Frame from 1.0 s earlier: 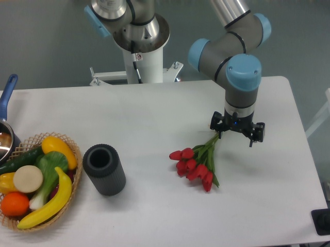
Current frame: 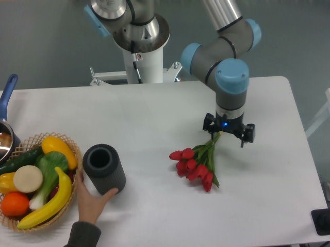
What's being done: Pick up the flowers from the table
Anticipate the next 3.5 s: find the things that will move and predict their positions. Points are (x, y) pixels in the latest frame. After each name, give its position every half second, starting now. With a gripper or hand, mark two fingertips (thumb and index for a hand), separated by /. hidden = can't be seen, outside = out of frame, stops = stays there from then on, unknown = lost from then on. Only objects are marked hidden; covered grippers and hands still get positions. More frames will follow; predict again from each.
bunch of red tulips: (202, 158) (202, 158) (194, 156) (191, 156) (220, 158) (226, 158) stops
dark grey cylindrical vase: (104, 170) (105, 169) (93, 194) stops
human hand: (117, 190)/(80, 172) (121, 180)/(85, 169) (111, 209)/(72, 198) outside outside outside outside outside
gripper: (243, 144)/(216, 137) (217, 147)/(193, 138) (205, 152)/(183, 141) (197, 148)/(197, 148) (226, 148)/(226, 148) (232, 145)/(232, 145) stops

